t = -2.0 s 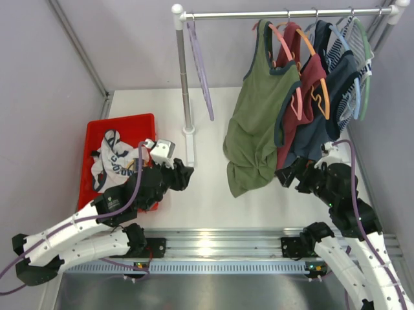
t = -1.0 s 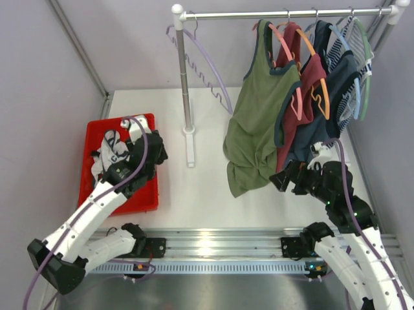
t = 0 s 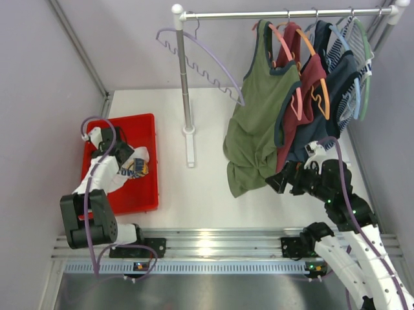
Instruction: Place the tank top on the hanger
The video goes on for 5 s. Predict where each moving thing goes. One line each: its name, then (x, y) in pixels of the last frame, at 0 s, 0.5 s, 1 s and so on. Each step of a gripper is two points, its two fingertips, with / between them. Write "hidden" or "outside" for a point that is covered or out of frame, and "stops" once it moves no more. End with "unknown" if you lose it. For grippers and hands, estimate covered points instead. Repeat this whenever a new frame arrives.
white printed tank top: (118, 162) (120, 159) (125, 138) (135, 134) (169, 153) (184, 182) (192, 201) (194, 204) stops
robot's left gripper: (115, 165)/(126, 154) (121, 156)/(122, 156) (108, 111)/(108, 111) (113, 87)/(114, 87) (160, 102)/(160, 102) (218, 175)/(219, 175) (217, 222)/(219, 222) (209, 221)/(215, 224) (202, 197)/(212, 199) (210, 192)/(220, 194) (218, 186)/(227, 188)
robot's right gripper: (267, 179)/(285, 178) (265, 180)/(283, 178) (266, 170)/(284, 167) (265, 167)/(283, 165) (265, 166)/(282, 164) (263, 175)/(279, 175) (254, 200)/(270, 203) (242, 206)/(256, 208) (234, 212)/(247, 213) (238, 219)/(238, 219) (244, 222)/(244, 222)

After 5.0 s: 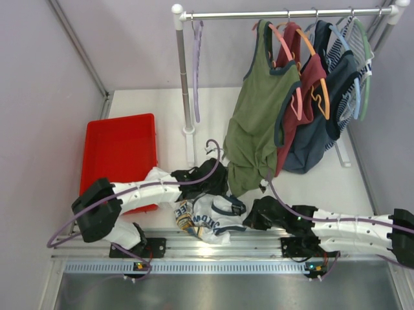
white printed tank top: (196, 206) (198, 207) (210, 179) (217, 153) (229, 137) (226, 173) (225, 194) stops
robot's left gripper: (217, 186)/(227, 188) (216, 189)/(216, 189) (206, 140)/(206, 140) (190, 109)/(190, 109) (174, 83)/(174, 83) (187, 139)/(187, 139) (192, 191)/(197, 192) (194, 187)/(200, 189) (188, 130)/(199, 136) (173, 45)/(194, 46) (169, 48)/(186, 52)
robot's right gripper: (244, 222)/(244, 222) (250, 215)/(250, 215) (271, 158)/(271, 158) (279, 103)/(279, 103) (286, 63)/(286, 63) (260, 149)/(260, 149) (249, 212)/(252, 212) (244, 204)/(254, 202) (240, 203)/(255, 199) (238, 201)/(255, 195) (238, 201)/(254, 195)

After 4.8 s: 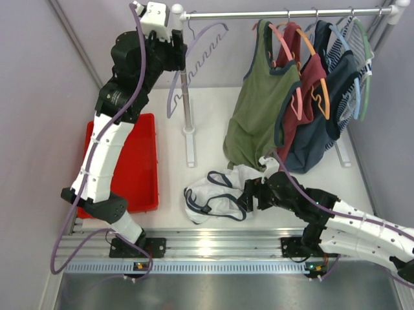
lavender hanger: (192, 63) (192, 63) (195, 63) (195, 62) (194, 59) (187, 71) (180, 108) (175, 164) (173, 185) (181, 195) (189, 197)
robot's left gripper: (166, 43)/(185, 46) (181, 61)/(196, 66) (188, 66)/(190, 67) (188, 63)/(191, 64) (186, 57)/(189, 58) (179, 72)/(181, 73) (168, 109)/(171, 111) (157, 169)/(159, 171) (157, 189)/(159, 191) (167, 196)/(168, 198) (178, 194)/(179, 196)
robot's right gripper: (237, 201)/(254, 195) (238, 201)/(254, 195) (238, 201)/(254, 195) (238, 201)/(254, 195) (238, 201)/(254, 195) (238, 201)/(254, 195) (241, 201)/(255, 196) (237, 212)/(249, 206) (242, 206)/(246, 205) (249, 196)/(249, 196) (248, 193)/(249, 193)

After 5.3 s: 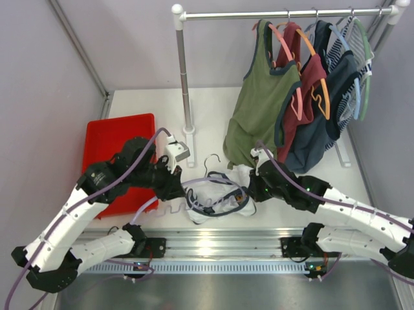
lavender hanger: (194, 198) (201, 197) (208, 195) (220, 193) (227, 191) (231, 193) (232, 194) (234, 195) (236, 195) (237, 195) (235, 200)
robot's left gripper: (184, 192)/(186, 194) (190, 192)/(191, 194) (194, 191)/(196, 194) (210, 192)/(212, 194) (219, 187)/(220, 189) (226, 190)/(227, 192) (228, 192)/(229, 194) (230, 192)/(231, 194) (231, 194)/(233, 196) (226, 179)/(233, 186) (206, 175)/(216, 181)
robot's right gripper: (248, 191)/(248, 191) (245, 181)/(245, 181) (248, 180)/(248, 180) (249, 177)/(249, 177) (249, 180)/(249, 180) (251, 183)/(258, 179) (244, 175)/(253, 171) (243, 177)/(249, 175) (247, 176)/(247, 176) (247, 178)/(247, 178) (246, 181)/(246, 181)

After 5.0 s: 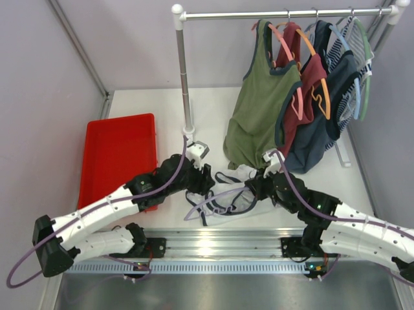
white printed tank top: (232, 196) (232, 196) (232, 196) (235, 196) (238, 196) (238, 195) (238, 194) stops
lavender hanger: (235, 201) (235, 201) (236, 201) (240, 194) (244, 189) (246, 187) (247, 184) (248, 183) (246, 183) (244, 178) (245, 177)
robot's left gripper: (204, 177)/(214, 183) (201, 189)/(211, 194) (205, 192)/(207, 193) (199, 189)/(200, 190) (199, 196)/(199, 196) (196, 200)/(196, 200) (200, 194)/(200, 194) (201, 196)/(201, 196) (200, 198)/(200, 198) (219, 179)/(219, 179) (222, 191)/(222, 191)
robot's right gripper: (246, 181)/(247, 181) (247, 181)/(247, 181) (248, 181)/(249, 181) (260, 175)/(260, 175) (266, 172)/(266, 172) (266, 170)/(266, 170) (269, 167)/(269, 167) (273, 165)/(273, 165) (271, 165)/(272, 165) (267, 158)/(268, 158) (268, 155)/(268, 155)

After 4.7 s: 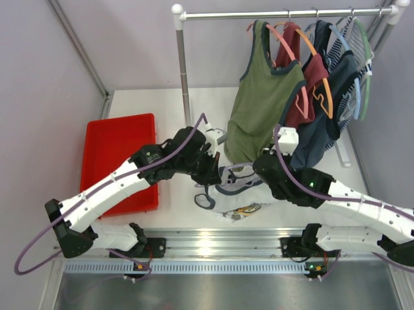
white printed tank top: (239, 191) (239, 192) (241, 190) (241, 189) (241, 189) (241, 188) (241, 190) (241, 189) (241, 186) (241, 182) (243, 179)
lavender hanger: (244, 176) (245, 178) (250, 175) (249, 175) (246, 174) (245, 173) (243, 178) (241, 174) (242, 169) (243, 163) (241, 155)
robot's left gripper: (220, 182)/(220, 182) (225, 198)/(225, 198) (228, 195)/(228, 195) (234, 179)/(234, 179) (237, 168)/(239, 170) (213, 149)/(229, 165) (214, 152)/(226, 170) (220, 162)/(229, 179) (223, 168)/(227, 178) (221, 164)/(224, 171) (220, 144)/(225, 158)
robot's right gripper: (267, 155)/(268, 155) (269, 153)/(269, 153) (275, 147)/(275, 147) (271, 149)/(272, 149) (266, 154)/(267, 154) (264, 155)/(264, 155) (259, 158)/(260, 158) (258, 154)/(258, 154) (259, 148)/(259, 148) (260, 141)/(260, 141) (257, 128)/(258, 128)

